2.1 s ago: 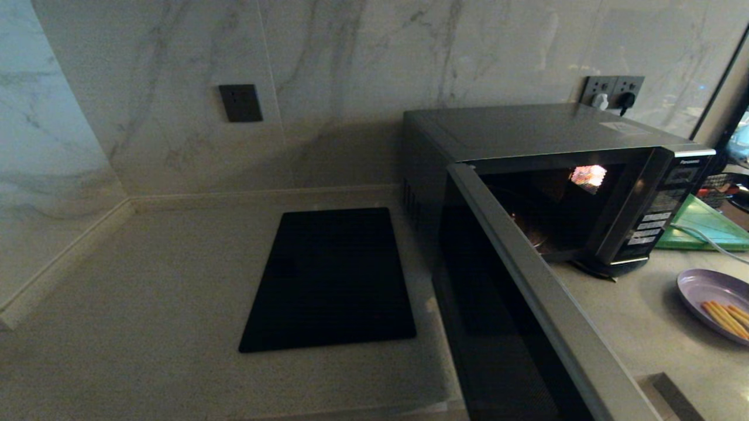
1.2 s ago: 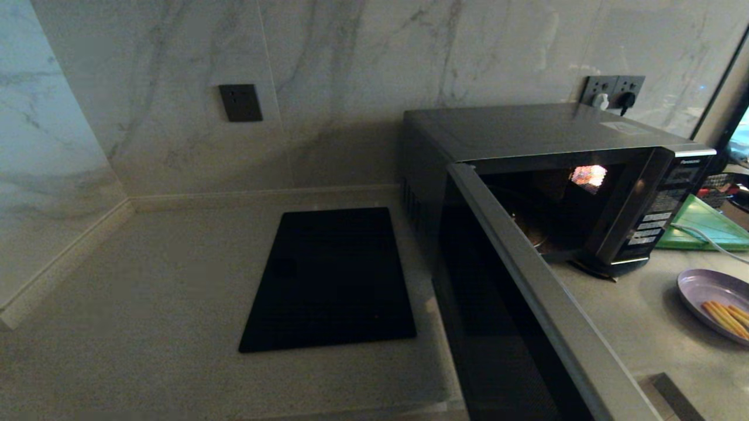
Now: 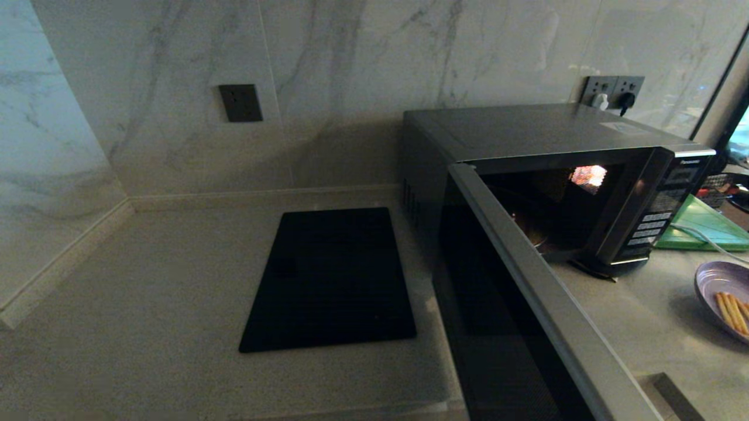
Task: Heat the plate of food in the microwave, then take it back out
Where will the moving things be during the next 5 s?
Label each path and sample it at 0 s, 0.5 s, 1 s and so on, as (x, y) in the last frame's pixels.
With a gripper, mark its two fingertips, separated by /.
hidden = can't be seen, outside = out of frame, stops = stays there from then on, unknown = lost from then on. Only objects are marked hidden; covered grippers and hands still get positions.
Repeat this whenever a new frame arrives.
purple plate with fries: (744, 306) (744, 308) (744, 310) (743, 311) (743, 311) (743, 310) (743, 310) (742, 310) (744, 308) (742, 301) (733, 289)

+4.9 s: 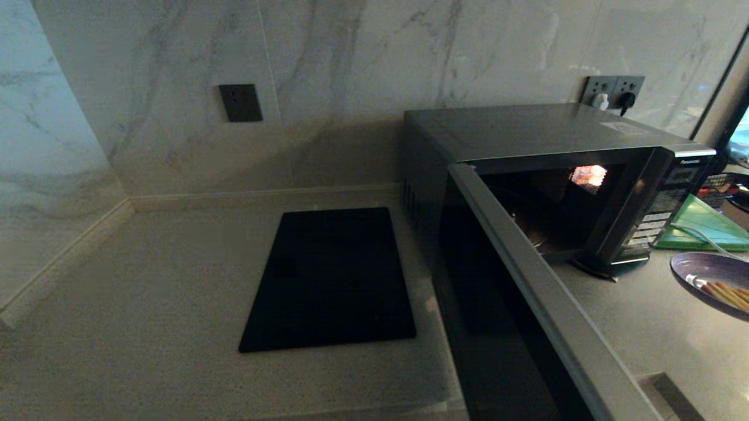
purple plate with fries: (734, 290) (727, 285) (711, 280) (666, 268) (622, 252) (588, 237) (556, 225) (542, 227) (529, 230) (518, 232) (512, 229)
robot's right gripper: outside outside outside (747, 305)/(748, 306) (689, 282)/(691, 283) (642, 255)/(644, 256) (604, 253)/(605, 255) (587, 256)/(588, 257) (570, 255)/(571, 256) (560, 258)/(561, 260) (554, 254)/(555, 255)

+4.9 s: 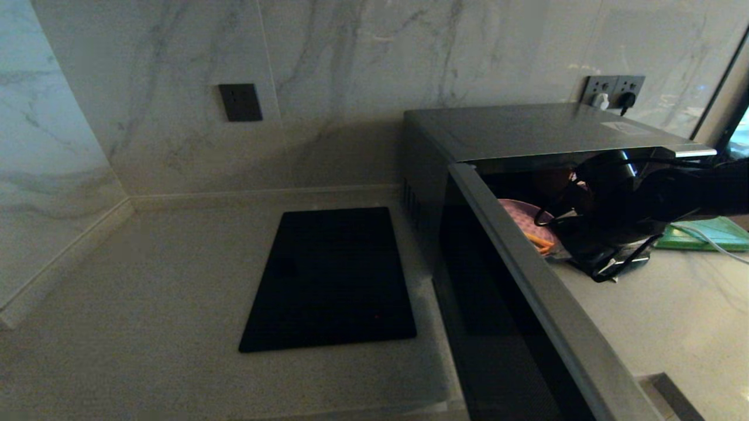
robot's right gripper: (555, 254)/(555, 255) (551, 252)/(552, 253) (552, 252)/(553, 253) (548, 246)/(559, 260) (544, 234)/(567, 263) (558, 220)/(586, 256) (573, 228)/(606, 267) (650, 245)/(658, 252) outside outside (691, 240)/(691, 240)

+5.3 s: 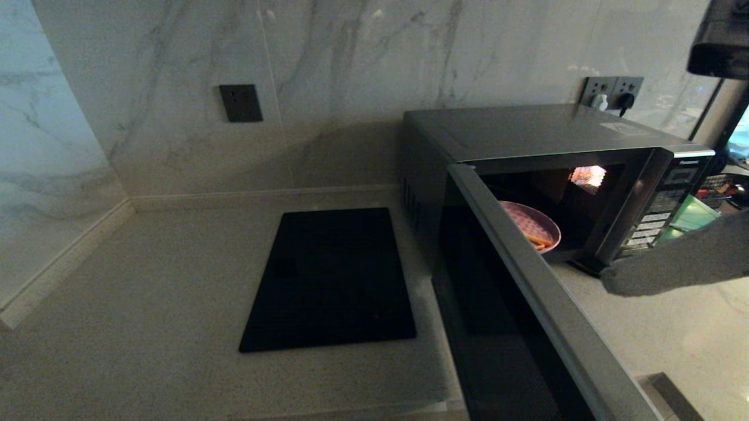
black microwave door with silver trim: (516, 322) (516, 322) (531, 320) (548, 319) (565, 316) (581, 306) (583, 287) (586, 269) (585, 252) (574, 240) (564, 228)
robot's right gripper: (619, 283)/(619, 282) (558, 347)/(559, 346) (537, 376)/(539, 375) (567, 365)/(568, 364) (603, 336)/(606, 336) (630, 304)/(633, 304) (646, 261)/(648, 262) (644, 230)/(647, 231) (657, 217)/(659, 218) (663, 196)/(664, 197) (639, 189)/(640, 190)

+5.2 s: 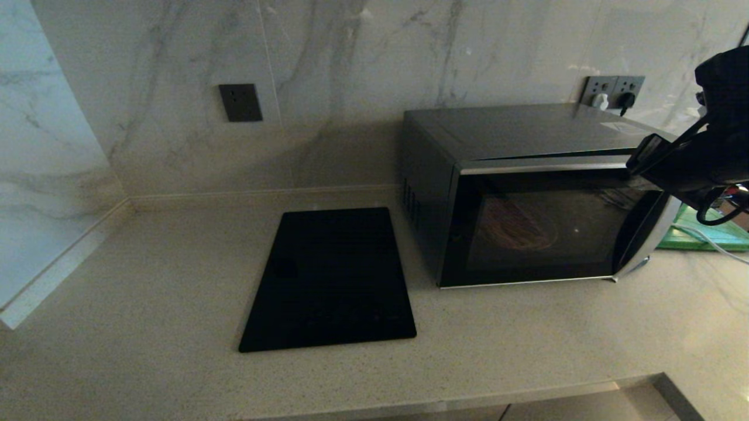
robot's right gripper: (634, 187)/(635, 188) (619, 186)/(620, 187) (611, 181)/(612, 182) (606, 185)/(607, 186) (600, 183)/(601, 184) (642, 201)/(643, 202) outside outside outside (705, 256)/(705, 257) (664, 261)/(664, 262)

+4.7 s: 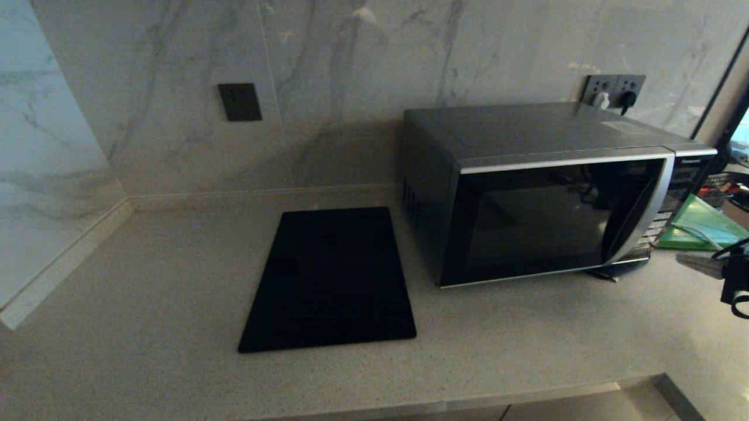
robot's right gripper: (677, 259)/(676, 260) (659, 262)/(659, 263) (648, 260)/(648, 261) (645, 259)/(645, 260) (641, 255)/(641, 256) (638, 251)/(638, 252) (634, 250)/(634, 250) (686, 245)/(686, 246) outside outside outside

